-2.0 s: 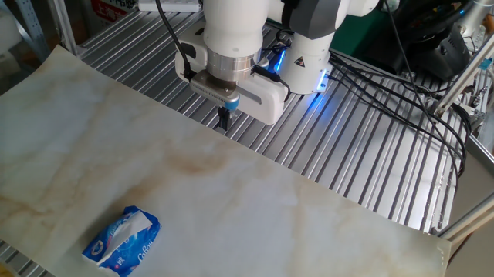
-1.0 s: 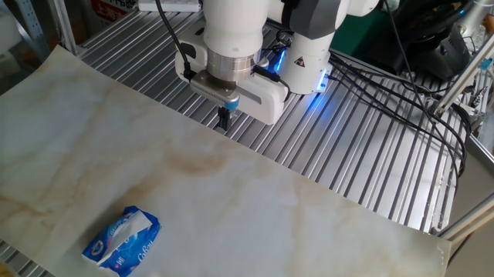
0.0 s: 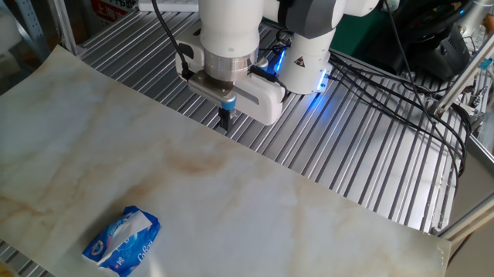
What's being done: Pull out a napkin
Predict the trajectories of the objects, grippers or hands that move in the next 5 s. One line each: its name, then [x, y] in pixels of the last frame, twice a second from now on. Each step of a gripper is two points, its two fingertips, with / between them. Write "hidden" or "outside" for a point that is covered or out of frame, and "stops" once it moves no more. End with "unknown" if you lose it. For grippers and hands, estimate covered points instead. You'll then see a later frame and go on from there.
gripper: [227, 127]/[227, 127] [226, 133]/[226, 133] [220, 141]/[220, 141] [228, 157]/[228, 157] [223, 167]/[223, 167] [227, 180]/[227, 180] [227, 196]/[227, 196] [226, 202]/[226, 202] [223, 209]/[223, 209] [214, 213]/[214, 213] [209, 215]/[209, 215]

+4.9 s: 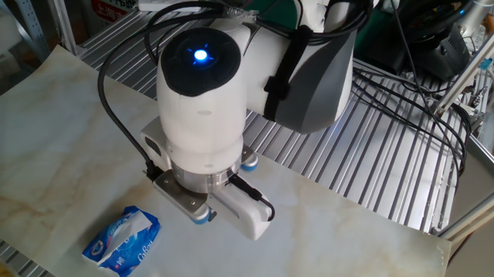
gripper: [209, 215]/[209, 215] [209, 217]/[209, 217] [209, 218]/[209, 218] [209, 221]/[209, 221] [210, 229]/[210, 229] [210, 231]/[210, 231] [198, 230]/[198, 230] [181, 225]/[181, 225] [169, 219]/[169, 219] [153, 207]/[153, 207] [142, 199]/[142, 199]

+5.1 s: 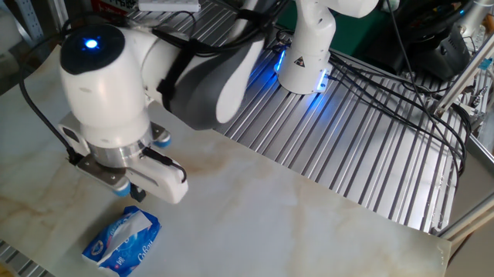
gripper: [140, 197]/[140, 197] [139, 195]/[139, 195] [139, 195]/[139, 195] [135, 190]/[135, 190] [135, 190]/[135, 190] [135, 190]/[135, 190] [135, 190]/[135, 190] [135, 190]/[135, 190] [136, 189]/[136, 189] [135, 190]/[135, 190] [129, 195]/[129, 195]

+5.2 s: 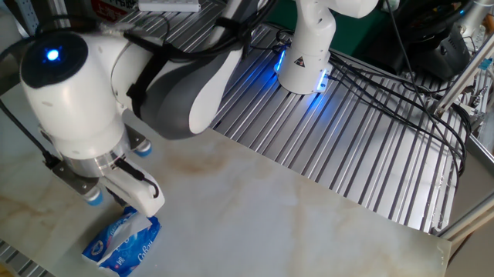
gripper: [125, 199]/[125, 199] [125, 208]/[125, 208] [126, 216]/[126, 216] [127, 225]/[127, 225] [124, 228]/[124, 228] [123, 229]/[123, 229] [124, 230]/[124, 230] [124, 230]/[124, 230] [124, 230]/[124, 230] [108, 218]/[139, 243] [110, 226]/[141, 250]

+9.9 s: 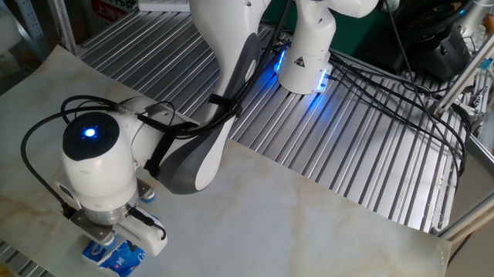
white napkin: [125, 233] [123, 236] [123, 236] [122, 237] [121, 237] [120, 236] [120, 234] [120, 232] [119, 226] [120, 220] [134, 212]
gripper: [109, 230]/[141, 251] [109, 230]/[141, 251] [125, 240]/[125, 240] [125, 238]/[125, 238] [124, 235]/[124, 235] [123, 230]/[123, 230] [123, 222]/[123, 222] [119, 214]/[119, 214] [118, 207]/[118, 207] [119, 197]/[119, 197] [122, 187]/[122, 187]

